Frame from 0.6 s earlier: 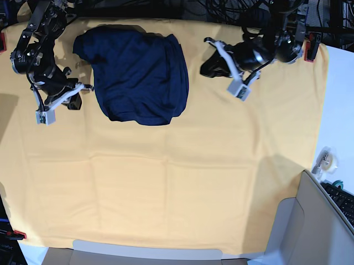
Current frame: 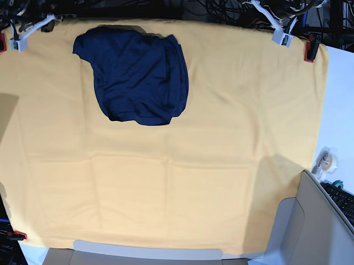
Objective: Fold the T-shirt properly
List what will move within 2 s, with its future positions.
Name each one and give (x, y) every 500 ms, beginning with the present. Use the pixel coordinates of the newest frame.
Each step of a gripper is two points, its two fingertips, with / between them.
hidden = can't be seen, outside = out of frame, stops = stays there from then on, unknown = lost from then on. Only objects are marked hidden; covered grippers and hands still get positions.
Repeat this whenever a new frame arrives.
robot's left gripper: (246, 15)/(246, 15) outside outside outside outside
robot's right gripper: (56, 15)/(56, 15) outside outside outside outside

